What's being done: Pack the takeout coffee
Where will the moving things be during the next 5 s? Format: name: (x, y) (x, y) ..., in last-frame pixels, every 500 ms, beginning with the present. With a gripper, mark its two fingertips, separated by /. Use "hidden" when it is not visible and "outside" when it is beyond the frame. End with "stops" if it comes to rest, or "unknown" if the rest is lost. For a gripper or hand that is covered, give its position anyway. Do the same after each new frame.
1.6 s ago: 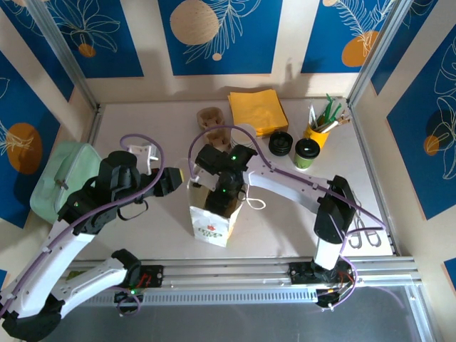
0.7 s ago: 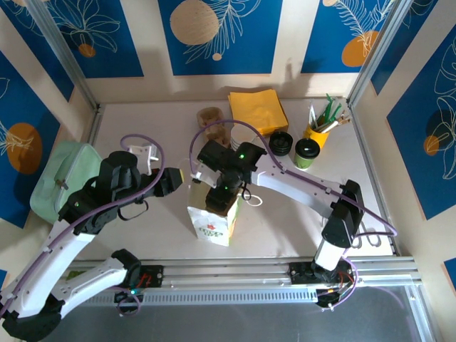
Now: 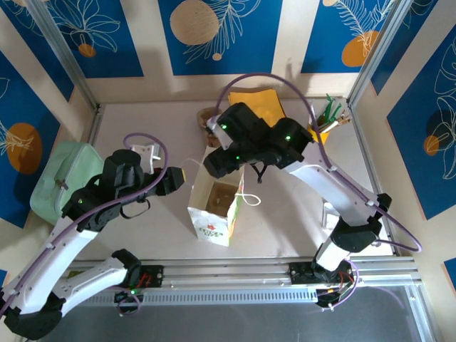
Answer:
white paper bag: (216, 197) (216, 197) (216, 197) (216, 197) (217, 196) (219, 202) (218, 201) (215, 192) (215, 184) (220, 178) (224, 176)
brown cardboard cup carrier: (220, 204) (220, 204) (220, 204) (220, 204) (221, 202) (220, 201) (219, 199) (219, 194) (220, 189) (225, 186) (228, 188)
robot's left gripper: (174, 174)/(184, 173) (174, 178)/(184, 176) (174, 179)/(185, 177) (174, 180)/(185, 178) (173, 179)/(183, 178) (169, 179)/(180, 177) (171, 178)/(182, 176) (171, 177)/(182, 176) (168, 177)/(180, 174) (164, 178)/(175, 176) (160, 180)/(172, 178)
robot's right gripper: (212, 164)/(229, 152) (241, 172)/(260, 171) (236, 177)/(252, 177) (234, 177)/(245, 178) (238, 176)/(240, 176) (234, 178)/(234, 178) (230, 186)/(230, 186) (227, 177)/(228, 177) (232, 163)/(232, 163) (233, 160)/(234, 160) (236, 152)/(240, 153)

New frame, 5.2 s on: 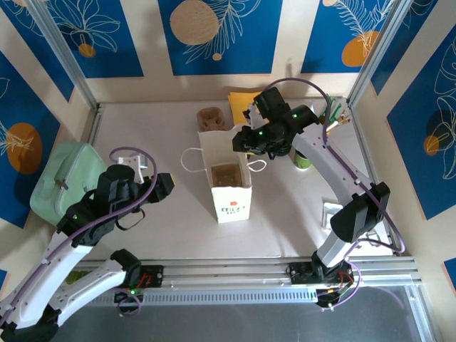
robot's left gripper: (160, 180)/(172, 177) (160, 181)/(172, 178) (153, 181)/(168, 178) (125, 181)/(155, 176) (117, 186)/(147, 184) (120, 183)/(150, 182) (118, 184)/(149, 183) stops
robot's right gripper: (235, 150)/(243, 151) (252, 143)/(269, 144) (280, 158)/(307, 161) (303, 157)/(326, 170) (298, 152)/(321, 164) (297, 141)/(323, 148) (299, 147)/(324, 151) (300, 147)/(323, 150) stops

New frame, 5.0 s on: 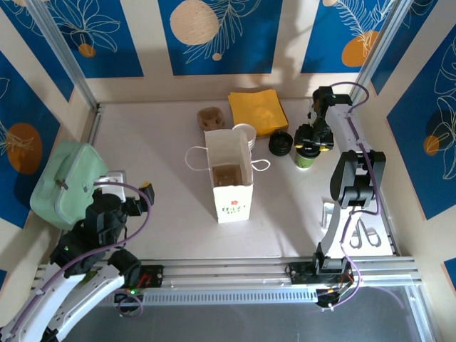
green coffee cup with black lid: (306, 154) (306, 154) (306, 154) (306, 154) (306, 154) (299, 158) (294, 165) (287, 166) (275, 152) (255, 142) (236, 153)
robot's right gripper: (301, 148)/(321, 149) (302, 147)/(320, 149) (300, 150)/(320, 151) (300, 150)/(319, 151) (300, 150)/(318, 151) (294, 154)/(311, 154) (289, 159)/(307, 159) (279, 163)/(298, 160) (272, 150)/(293, 146) (258, 136)/(279, 131) (235, 156)/(254, 151)

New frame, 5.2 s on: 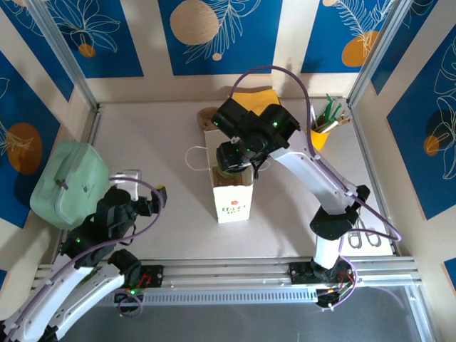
green coffee cup with black lid: (230, 161) (226, 168) (225, 170) (228, 174) (227, 177) (230, 180) (231, 181) stops
robot's left gripper: (133, 184)/(161, 186) (169, 184)/(191, 189) (192, 187)/(212, 195) (197, 187)/(217, 198) (188, 185)/(208, 197) (186, 186)/(207, 197) (186, 187)/(206, 198) (185, 187)/(206, 199) (183, 188)/(205, 199) stops
robot's right gripper: (228, 162)/(247, 157) (221, 169)/(239, 164) (220, 172)/(238, 167) (222, 173)/(240, 168) (221, 175)/(239, 170) (224, 179)/(241, 174) (226, 184)/(242, 178) (227, 187)/(244, 181) (227, 189)/(243, 183) stops

